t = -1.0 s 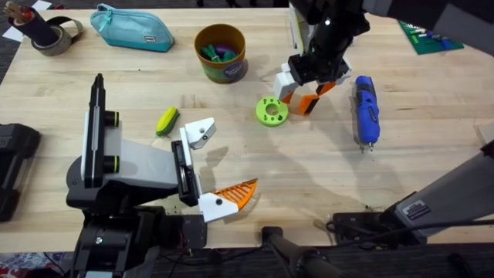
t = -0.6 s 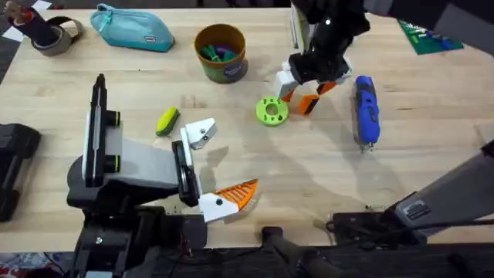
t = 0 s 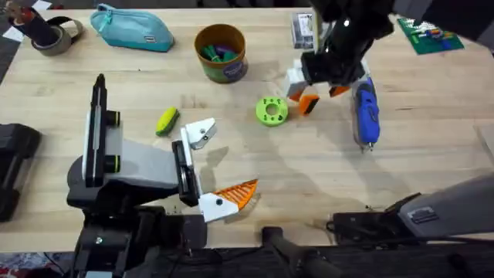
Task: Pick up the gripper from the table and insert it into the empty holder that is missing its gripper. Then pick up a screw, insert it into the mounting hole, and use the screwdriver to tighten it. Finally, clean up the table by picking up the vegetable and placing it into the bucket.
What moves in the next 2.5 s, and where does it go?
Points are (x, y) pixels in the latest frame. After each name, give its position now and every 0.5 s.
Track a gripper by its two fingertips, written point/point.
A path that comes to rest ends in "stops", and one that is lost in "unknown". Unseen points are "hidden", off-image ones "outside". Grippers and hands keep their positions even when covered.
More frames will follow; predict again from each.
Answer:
right gripper: (296, 101)/(331, 97) (296, 104)/(327, 101) (297, 106)/(327, 104) (298, 107)/(323, 105) (299, 108)/(318, 106) (300, 109)/(315, 107)

